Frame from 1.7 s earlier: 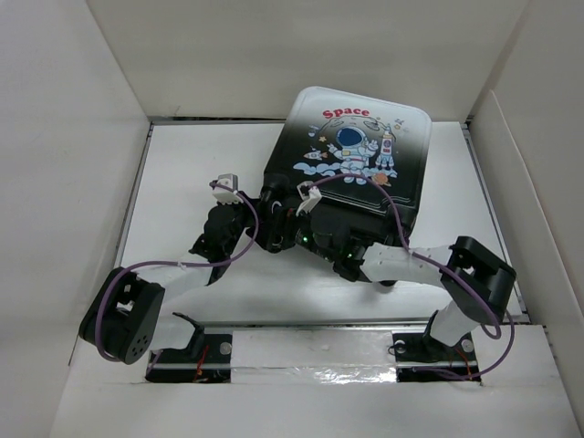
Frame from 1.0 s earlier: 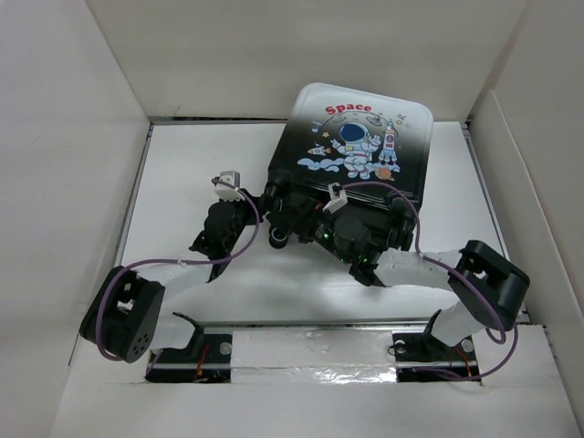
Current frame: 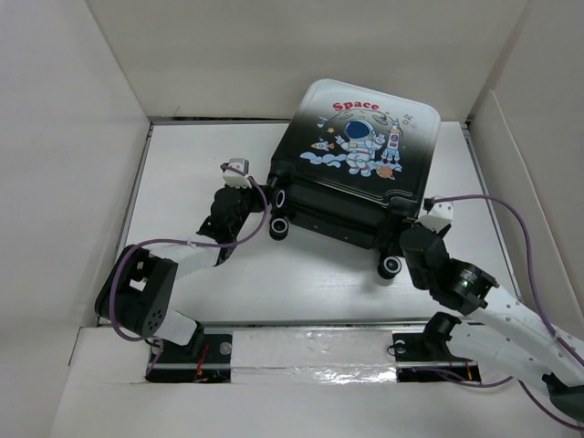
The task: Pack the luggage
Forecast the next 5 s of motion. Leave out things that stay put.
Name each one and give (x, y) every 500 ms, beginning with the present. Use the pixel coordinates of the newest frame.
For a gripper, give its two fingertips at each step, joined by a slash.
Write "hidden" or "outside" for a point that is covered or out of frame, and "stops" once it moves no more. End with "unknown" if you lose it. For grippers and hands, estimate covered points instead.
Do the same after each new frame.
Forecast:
space-themed suitcase: (356, 166) (357, 165) (362, 167) (362, 167) (373, 168) (373, 168) (374, 168) (379, 167) (383, 164) stops
robot's left gripper: (262, 185)/(262, 185) (262, 184)/(262, 184) (260, 164)/(260, 164) (270, 179)/(270, 179) (341, 210)/(341, 210) (326, 212)/(326, 212) (285, 202)/(285, 202) (338, 234)/(338, 234) (341, 228)/(341, 228) (287, 234)/(302, 239) (267, 220)/(280, 219)
robot's right gripper: (381, 221)/(414, 229) (389, 219)/(415, 225) (453, 219)/(453, 219) (375, 215)/(382, 213) (353, 205)/(376, 195) (363, 231)/(388, 220) (347, 232)/(372, 221) (338, 232)/(365, 220) (323, 215)/(351, 204) (321, 208)/(350, 199) (298, 215)/(326, 209)

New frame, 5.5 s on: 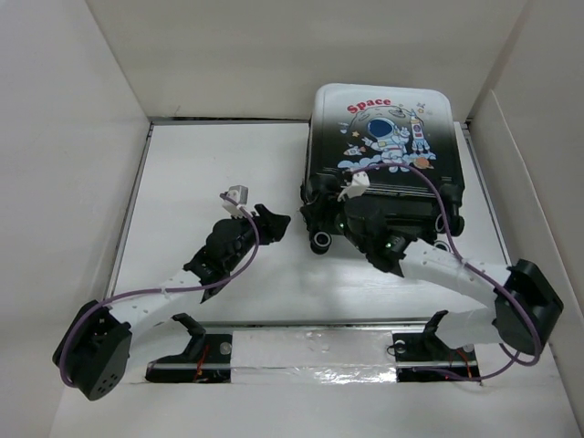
space-themed suitcase: (383, 162) (390, 168) (390, 168) (388, 164) (392, 166) (394, 167) (396, 166) (400, 162) stops
robot's left gripper: (275, 217)/(286, 216) (303, 239)/(314, 244) (303, 215)/(317, 218) (302, 214)/(312, 217) (304, 215)/(316, 219) (319, 224)/(328, 230) (314, 220)/(326, 226) (324, 215)/(324, 215) (314, 202)/(314, 202) (314, 208)/(315, 209) (329, 226)/(338, 234)
robot's right gripper: (305, 206)/(325, 205) (363, 222)/(363, 222) (332, 232)/(358, 223) (312, 213)/(331, 209) (326, 216)/(346, 212) (369, 226)/(369, 226) (357, 232)/(367, 228) (332, 226)/(357, 217) (328, 205)/(345, 203) (338, 206)/(356, 204) (362, 228)/(380, 224)

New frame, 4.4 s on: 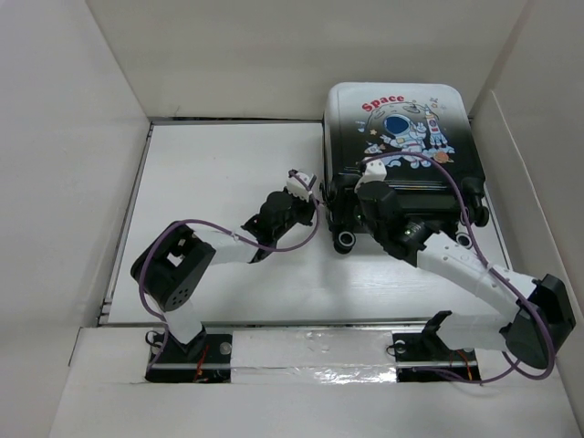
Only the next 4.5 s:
space-themed suitcase: (401, 160) (403, 163) (405, 166) (405, 166) (407, 166) (410, 165) (410, 166) (402, 170) (350, 172) (332, 171)
robot's left gripper: (317, 201)/(317, 201) (328, 225)/(335, 231) (332, 226)/(342, 235) (334, 228)/(344, 236) (342, 225)/(353, 236) (353, 230)/(358, 235) (348, 225)/(348, 225) (301, 205)/(318, 210) (210, 186)/(229, 175) (215, 196)/(235, 185)
robot's right gripper: (334, 202)/(352, 201) (360, 225)/(377, 222) (360, 228)/(379, 224) (359, 236)/(376, 231) (365, 238)/(382, 234) (367, 239)/(384, 234) (369, 239)/(386, 235) (354, 242)/(370, 237) (273, 242)/(293, 232) (357, 198)/(389, 182)

